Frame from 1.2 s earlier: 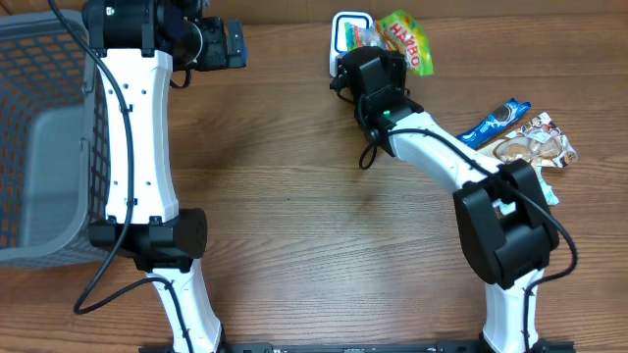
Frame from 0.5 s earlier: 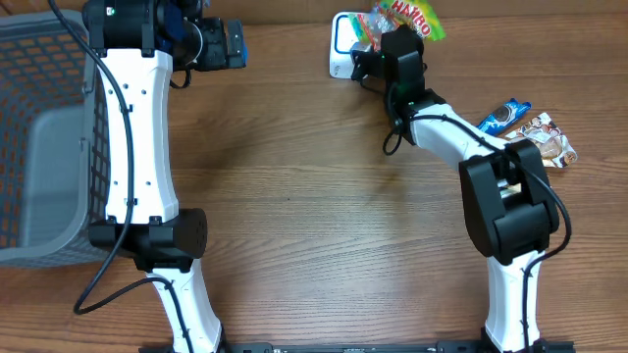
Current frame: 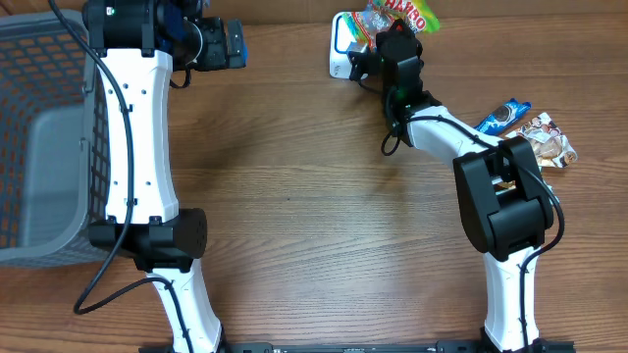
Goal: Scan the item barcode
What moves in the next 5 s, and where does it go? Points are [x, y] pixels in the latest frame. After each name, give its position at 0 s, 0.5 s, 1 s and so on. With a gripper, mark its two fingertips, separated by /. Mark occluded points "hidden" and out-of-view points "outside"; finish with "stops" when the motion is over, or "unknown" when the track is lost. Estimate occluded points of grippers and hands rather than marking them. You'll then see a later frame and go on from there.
green Haribo candy bag: [392, 17] [332, 20] [396, 67] [461, 115] [513, 153] stops
robot's right gripper: [403, 28]/[403, 28] [344, 37]/[344, 37] [382, 37]/[382, 37] [548, 117]/[552, 118] [518, 152]/[543, 156] [540, 86]/[599, 99] [583, 147]/outside outside [580, 157]/outside [497, 186]/[553, 194] [485, 196]/[538, 203]

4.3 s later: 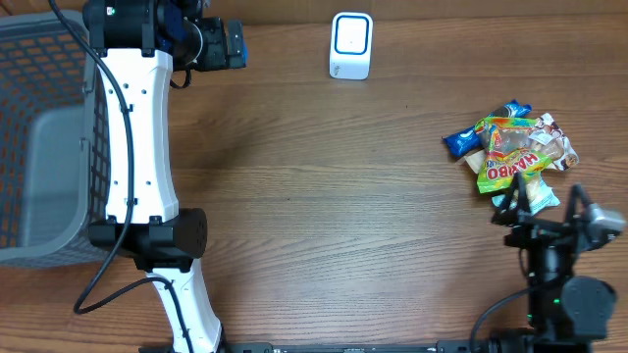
robot's left gripper: [186, 62]/[240, 53] [186, 62]/[240, 53] [186, 62]/[240, 53] [186, 62]/[240, 53] [204, 61]/[257, 55] [209, 36]/[268, 36] [141, 143]/[199, 140] [164, 195]/[221, 197] [173, 207]/[227, 208] stops
robot's right gripper: [514, 178]/[573, 189] [485, 196]/[538, 203] stops

